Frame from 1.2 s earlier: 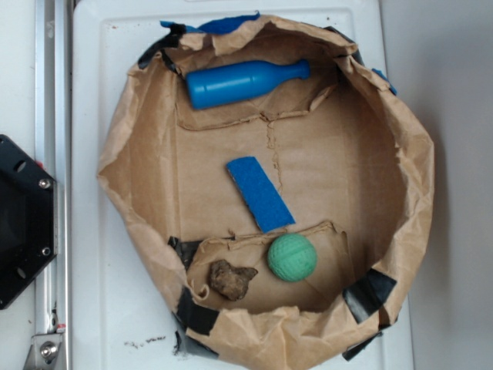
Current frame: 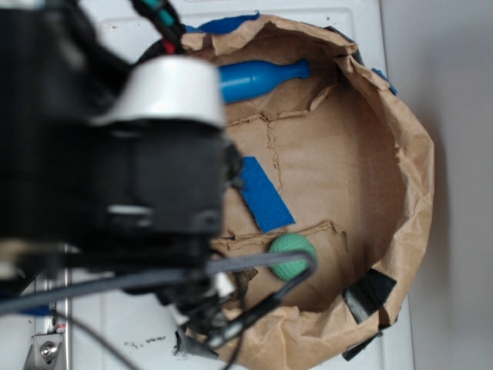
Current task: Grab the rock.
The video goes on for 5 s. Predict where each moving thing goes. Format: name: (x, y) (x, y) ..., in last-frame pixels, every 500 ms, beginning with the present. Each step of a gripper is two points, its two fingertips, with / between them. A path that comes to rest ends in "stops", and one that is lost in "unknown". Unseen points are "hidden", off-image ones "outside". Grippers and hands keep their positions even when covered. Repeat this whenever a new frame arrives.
robot's right gripper: (135, 159)/(191, 252) (142, 167)/(226, 245) (163, 163)/(243, 238) (200, 143)/(268, 201) (186, 163)/(248, 213) (177, 185)/(239, 235) (174, 196)/(233, 251) (174, 196)/(233, 250) (197, 205)/(258, 252) (205, 241)/(260, 290) (195, 248)/(248, 300)

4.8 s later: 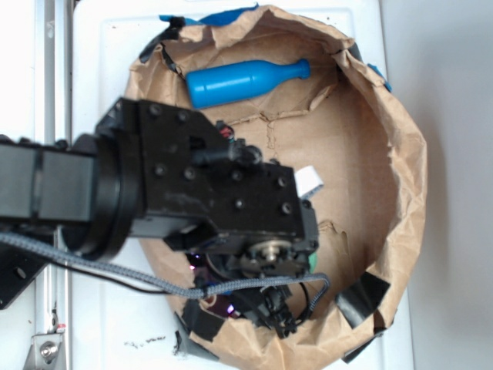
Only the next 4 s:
brown rock: (231, 280) (231, 280) (231, 280) (231, 280) (229, 280) (228, 275) (233, 251) (238, 205) hidden
green ball: (292, 257) (292, 257) (292, 265) (296, 286) (300, 301) (299, 308) (293, 319) (286, 322) (275, 323)
robot's right gripper: (197, 248)/(251, 300) (196, 248)/(248, 300) (220, 247)/(273, 294) (214, 248)/(264, 296) (208, 253)/(250, 295) (210, 258)/(246, 295) (218, 225)/(256, 263) (222, 165)/(265, 205) (218, 163)/(271, 206)

